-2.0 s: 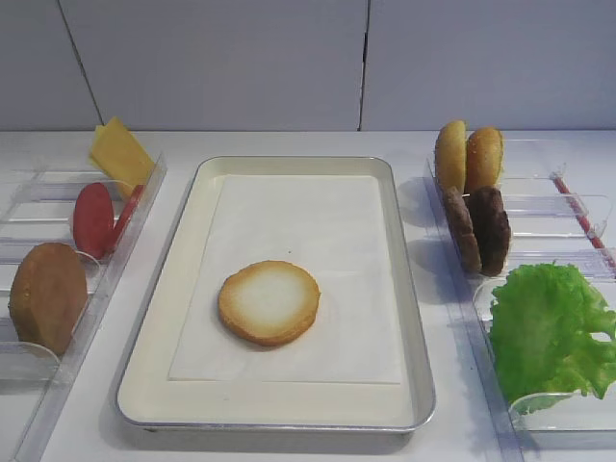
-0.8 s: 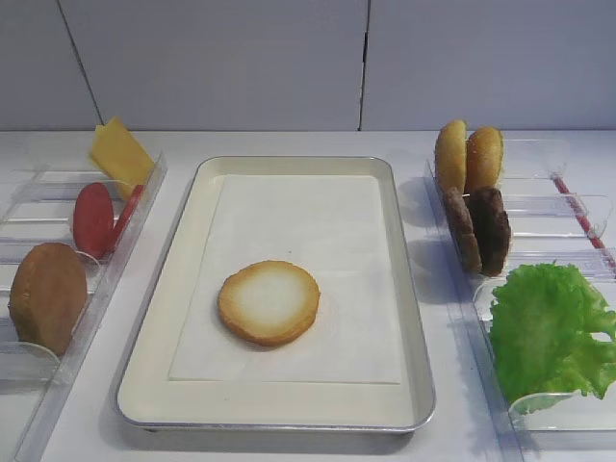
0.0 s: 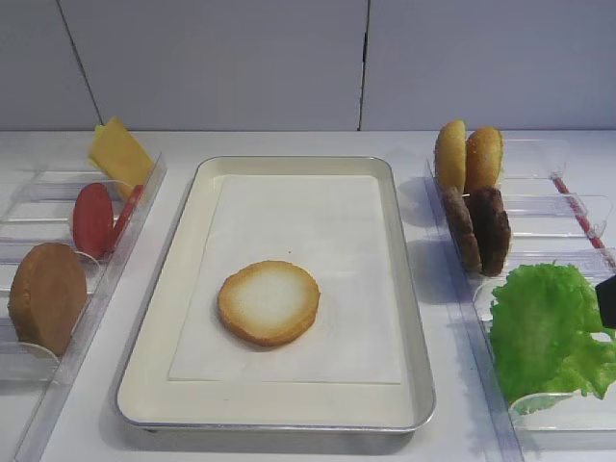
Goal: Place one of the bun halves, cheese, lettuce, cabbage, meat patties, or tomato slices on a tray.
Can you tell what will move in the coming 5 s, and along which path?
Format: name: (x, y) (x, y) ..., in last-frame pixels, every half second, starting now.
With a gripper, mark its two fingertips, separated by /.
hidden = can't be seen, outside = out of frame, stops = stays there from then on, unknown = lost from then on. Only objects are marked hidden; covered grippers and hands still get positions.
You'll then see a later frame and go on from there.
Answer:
round green lettuce leaf: (537, 329) (537, 329) (537, 329) (537, 329) (535, 328) (531, 327) (528, 326) (525, 318) (490, 303) (379, 281) (312, 273)
robot's right gripper: outside (596, 305)/outside (525, 313)/(594, 320) (505, 305)/(572, 312) (503, 304)/(568, 310) (514, 305)/(560, 309) (536, 311)/(541, 311) (539, 295)/(544, 296) (503, 264)/(508, 265) (401, 219)/(405, 221) (289, 227)/(293, 228)

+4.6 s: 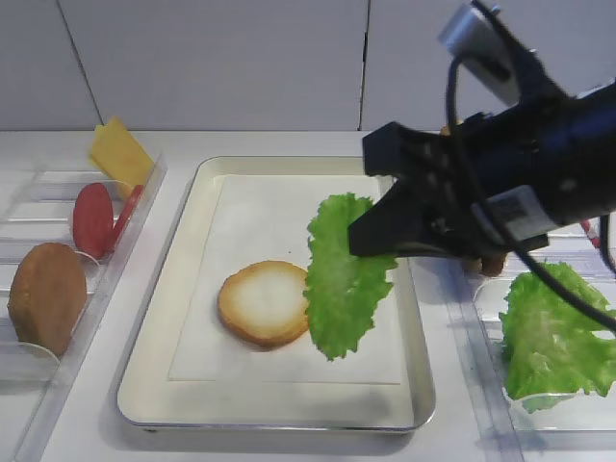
round green lettuce leaf: (347, 274) (298, 272) (249, 270) (246, 276) (258, 284) (266, 290) (269, 293) (273, 296) (275, 297) stops
robot's right gripper: (359, 239)/(363, 240) (274, 224)/(278, 226) (238, 228)/(242, 230) (254, 259)/(258, 260) (284, 266)/(288, 266) (287, 262)/(290, 263) (288, 265)/(296, 265) (277, 269)/(311, 271) (288, 272)/(323, 269) (295, 279)/(331, 275) (304, 257)/(340, 252)

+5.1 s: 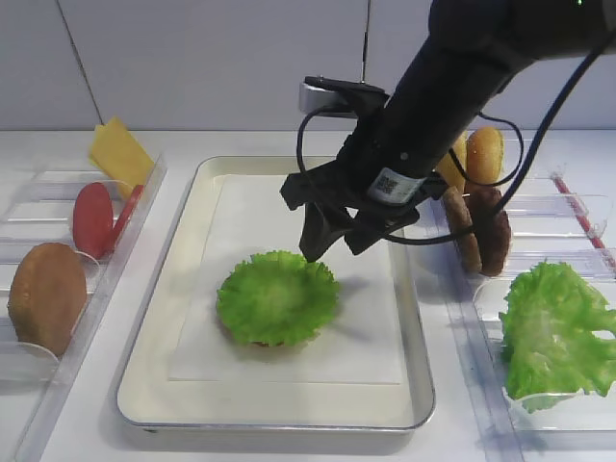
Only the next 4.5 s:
robot's right gripper: (310, 252)/(346, 246) (334, 247)/(372, 240) (349, 209)/(391, 204) (431, 168)/(483, 162) (592, 237)/outside outside outside stops

